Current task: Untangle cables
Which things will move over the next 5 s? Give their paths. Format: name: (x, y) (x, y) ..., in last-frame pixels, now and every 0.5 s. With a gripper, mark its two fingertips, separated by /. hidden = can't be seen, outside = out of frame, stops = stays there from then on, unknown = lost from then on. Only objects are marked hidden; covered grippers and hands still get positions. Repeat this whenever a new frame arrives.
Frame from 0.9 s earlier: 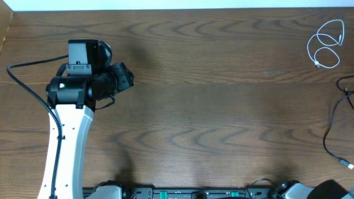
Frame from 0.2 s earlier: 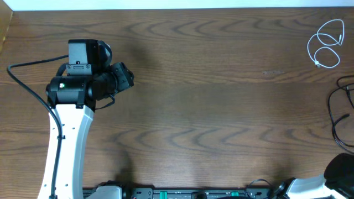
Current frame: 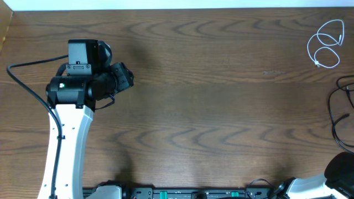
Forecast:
robot's left gripper: (120, 80)/(133, 74) (114, 83)/(140, 72) (114, 83)/(140, 72) (114, 83)/(140, 72) (114, 83)/(140, 72) (114, 83)/(140, 72) (114, 83)/(140, 72) (114, 83)/(140, 72) (114, 83)/(140, 72) (113, 83)/(138, 72) (97, 74)/(127, 69)
robot's right gripper: outside (346, 44)/outside (276, 65)/(312, 61) (284, 76)/(323, 75) (273, 83)/(313, 65) (262, 107)/(298, 95) (276, 105)/(311, 105) (274, 110)/(306, 112) stops

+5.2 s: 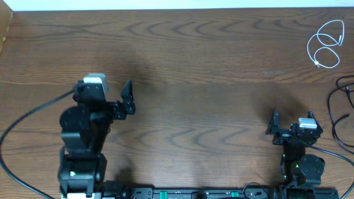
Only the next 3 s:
robot's left gripper: (100, 80)/(131, 81) (102, 93)/(134, 98) (106, 103)/(136, 108) (108, 107)/(137, 112) stops

